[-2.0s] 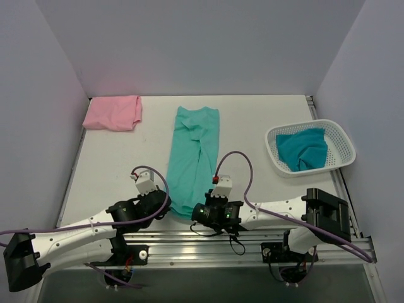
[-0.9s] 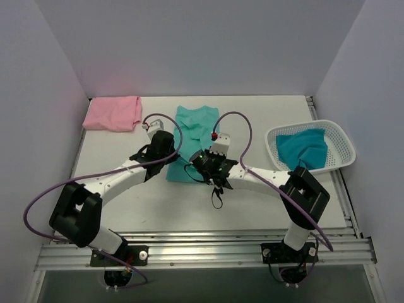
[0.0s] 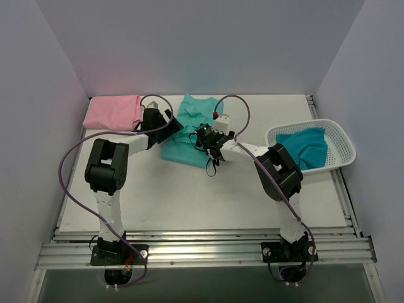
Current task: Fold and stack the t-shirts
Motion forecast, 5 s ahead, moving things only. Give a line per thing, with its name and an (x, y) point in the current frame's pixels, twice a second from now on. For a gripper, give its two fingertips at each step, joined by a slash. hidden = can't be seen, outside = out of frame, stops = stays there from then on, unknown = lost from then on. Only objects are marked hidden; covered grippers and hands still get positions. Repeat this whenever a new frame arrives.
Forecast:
mint green t-shirt: (193, 133) (191, 131) (191, 130) (191, 128) (191, 127) (197, 130) (201, 138) (203, 142) stops
left gripper: (182, 126)/(169, 138) (172, 107)/(154, 122) (175, 112)/(159, 124) (178, 120)/(160, 133) (179, 123)/(160, 136) (175, 111)/(159, 123) (167, 96)/(153, 108) (165, 122)/(141, 137) (174, 162)/(155, 178) (179, 177)/(163, 192) (188, 165)/(176, 180)
right gripper: (195, 131)/(208, 126) (191, 119)/(221, 123) (185, 126)/(217, 130) (178, 130)/(198, 129) (180, 129)/(190, 127) (189, 133)/(197, 129) (195, 145)/(207, 136) (182, 158)/(192, 137) (206, 179)/(217, 159) (212, 190)/(222, 169) (208, 184)/(218, 166)

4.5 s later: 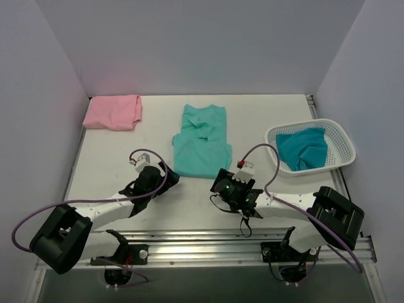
mint green t-shirt: (203, 143) (203, 143) (204, 142) (204, 143) (205, 145) (205, 158) (199, 164) (202, 156) (201, 149) (208, 134) (209, 133)
left gripper: (179, 177)/(163, 193) (188, 165)/(176, 180) (192, 162)/(180, 177) (189, 168)/(182, 177) (185, 173)/(183, 177) (183, 185)/(181, 188) (176, 183)/(174, 186) (181, 165)/(180, 168) (181, 139)/(179, 142) (180, 88)/(160, 108) (178, 112)/(158, 134)
right gripper: (211, 190)/(222, 169) (208, 184)/(218, 166) (209, 175)/(219, 159) (210, 173)/(218, 165) (211, 174)/(214, 171) (208, 195)/(212, 193) (205, 199)/(209, 197) (201, 182)/(205, 181) (201, 137)/(205, 136) (214, 95)/(247, 103) (222, 108)/(263, 111)

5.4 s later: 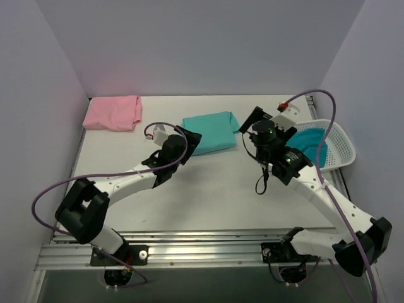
mint green t-shirt: (209, 133) (209, 133) (209, 133) (209, 133) (209, 129) (199, 113) (164, 111) (135, 114) (124, 109) (118, 111) (115, 121)
pink folded t-shirt: (114, 113) (114, 113) (114, 113) (114, 113) (114, 113) (114, 113) (113, 114) (110, 115) (107, 115) (104, 116) (102, 119)
left gripper: (201, 135)/(187, 162) (210, 134)/(199, 162) (216, 137)/(205, 165) (213, 137)/(204, 165) (205, 140)/(201, 151) (184, 116)/(180, 120) (146, 108)/(143, 111) (117, 107)/(114, 110) (107, 99)/(105, 102) (101, 107)/(98, 110) (94, 123)/(91, 132)
right gripper: (240, 131)/(266, 134) (256, 136)/(281, 141) (255, 140)/(280, 144) (256, 141)/(281, 146) (257, 141)/(283, 146) (258, 143)/(282, 150) (260, 146)/(283, 154) (259, 148)/(281, 156) (255, 149)/(276, 157) (251, 151)/(272, 159) (247, 152)/(267, 160)

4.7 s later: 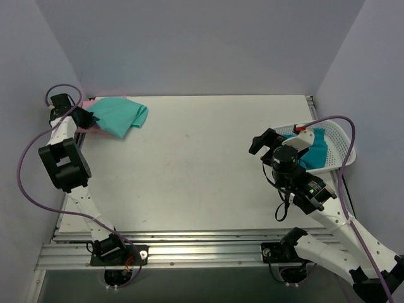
mint green t-shirt: (118, 116) (112, 124) stops
dark teal t-shirt: (303, 149) (303, 149) (303, 149) (303, 149) (303, 149) (303, 149) (301, 147) (295, 153) (283, 147) (230, 94) (188, 146)
white plastic basket: (310, 147) (310, 147) (310, 147) (310, 147) (310, 147) (310, 147) (311, 146) (306, 153) (304, 156) stops
left gripper: (99, 118)/(97, 121) (90, 127)/(87, 140) (98, 114)/(88, 136) (118, 93)/(119, 109) (184, 128)/(180, 145) (211, 137)/(199, 148) (209, 131)/(202, 144) (209, 132)/(202, 145) (209, 134)/(202, 147) (201, 132)/(195, 145) (193, 129)/(189, 143)
right gripper: (250, 152)/(270, 160) (246, 152)/(265, 160) (244, 153)/(263, 160) (247, 154)/(265, 161) (246, 148)/(263, 158) (271, 142)/(282, 153) (306, 144)/(311, 157) (305, 152)/(309, 162) (294, 146)/(297, 150) (249, 94)/(260, 105) (246, 125)/(258, 136)

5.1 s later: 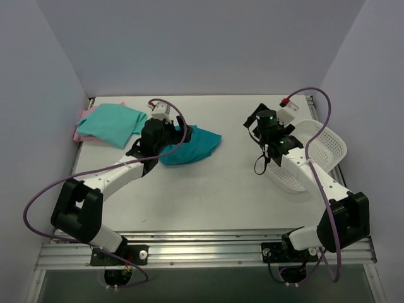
dark teal t-shirt: (188, 146) (187, 145) (186, 145) (185, 145) (185, 145) (185, 145) (183, 99) (192, 84) (203, 122) stops
left gripper: (193, 128)/(188, 143) (182, 129)/(178, 143) (181, 128)/(174, 140) (176, 126)/(168, 139) (174, 128)/(168, 137) (172, 129)/(169, 134) (185, 77)/(182, 81) (198, 70)/(191, 77) (197, 126)/(186, 136) stops
right gripper: (244, 125)/(257, 135) (241, 130)/(254, 141) (241, 133)/(254, 142) (240, 133)/(253, 143) (239, 134)/(252, 143) (239, 134)/(252, 143) (241, 133)/(254, 142) (243, 132)/(256, 142) (235, 134)/(248, 144) (217, 140)/(231, 148) (212, 141)/(224, 149)

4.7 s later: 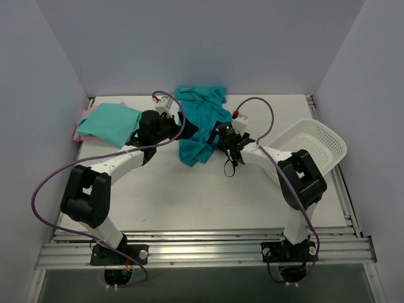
dark teal t-shirt: (203, 122) (203, 122) (203, 122) (203, 122) (205, 138) (208, 154) (208, 160) stops
left gripper: (198, 129)/(188, 139) (196, 129)/(186, 139) (196, 129)/(186, 139) (197, 129)/(187, 139) (204, 123)/(193, 133) (212, 116)/(199, 125) (220, 116)/(206, 124) (220, 119)/(204, 129) (221, 119)/(203, 131) (221, 120)/(205, 131) (221, 120)/(209, 130)
right gripper: (209, 142)/(222, 150) (215, 139)/(226, 148) (220, 142)/(225, 147) (223, 144)/(226, 147) (229, 158)/(231, 161) (235, 174)/(237, 176) (233, 179)/(236, 181) (232, 179)/(234, 181) (234, 179)/(236, 182) (236, 180)/(238, 182) (238, 180)/(240, 183)

